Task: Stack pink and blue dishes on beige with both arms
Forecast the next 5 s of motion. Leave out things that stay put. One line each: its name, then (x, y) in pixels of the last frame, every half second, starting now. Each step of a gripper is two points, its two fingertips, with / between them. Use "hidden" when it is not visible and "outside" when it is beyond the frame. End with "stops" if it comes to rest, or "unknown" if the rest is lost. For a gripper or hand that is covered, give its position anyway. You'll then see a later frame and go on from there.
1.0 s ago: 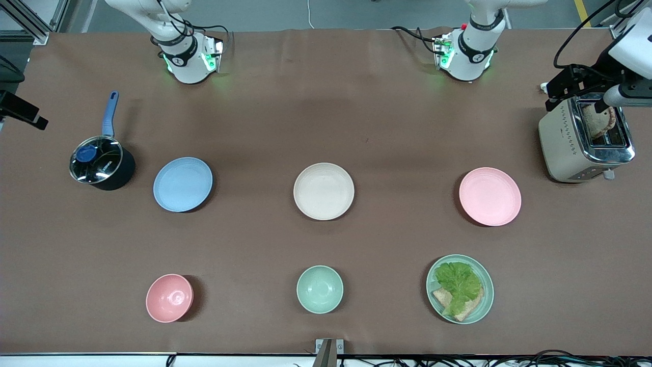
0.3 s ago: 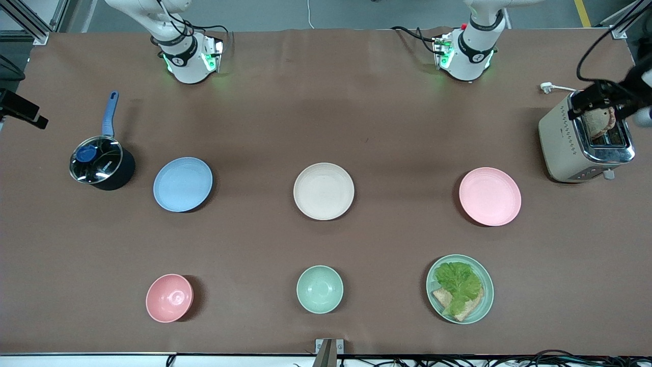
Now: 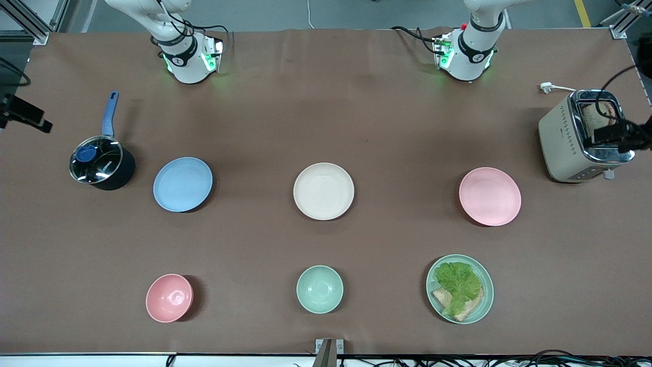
pink plate: (490, 197) (490, 197) (490, 197) (490, 197) (489, 197) (480, 199) (445, 201) (384, 199) (348, 195) (333, 187) (327, 188)
blue plate: (183, 185) (183, 185) (183, 185) (183, 185) (183, 185) (184, 184) (186, 183) (183, 183) (166, 182) (196, 189) (244, 195)
robot's left gripper: (584, 144)/(617, 148) (561, 173)/(585, 184) (531, 191)/(549, 202) (515, 199)/(526, 203) (511, 202)/(513, 203) (509, 203)/(510, 204) (474, 204)/(476, 204) (409, 196)/(410, 196) (365, 189)/(367, 189) (357, 183)/(358, 183) (351, 184)/(361, 184)
robot's right gripper: (8, 125)/(49, 129) (67, 174)/(100, 174) (117, 190)/(139, 183) (138, 199)/(157, 190) (151, 198)/(165, 190) (156, 197)/(167, 192) (167, 191)/(168, 190) (158, 190)/(159, 190) (131, 187)/(132, 187) (164, 192)/(166, 192) (216, 197)/(218, 197)

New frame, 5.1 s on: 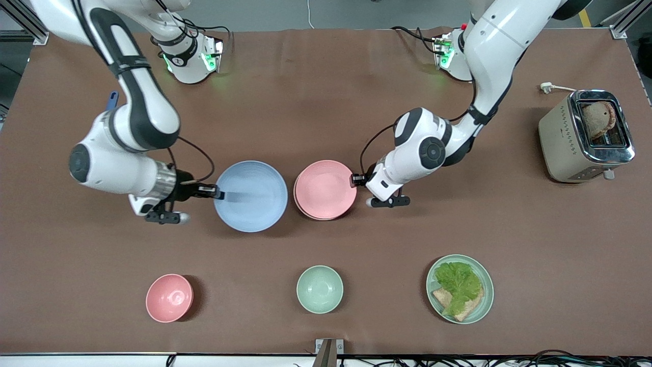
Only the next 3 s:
blue plate: (251, 196) (289, 189) (317, 188) (322, 188) stops
robot's left gripper: (351, 185)/(363, 185) (419, 193)/(449, 191) (493, 179)/(535, 176) (541, 133)/(589, 133) (550, 117)/(597, 117) (542, 116)/(588, 117) (550, 115)/(596, 115)
robot's right gripper: (221, 196)/(223, 196) (261, 188)/(263, 188) (290, 186)/(292, 186) (295, 183)/(298, 183) (282, 187)/(301, 188) (227, 202)/(252, 204) (128, 184)/(159, 190)

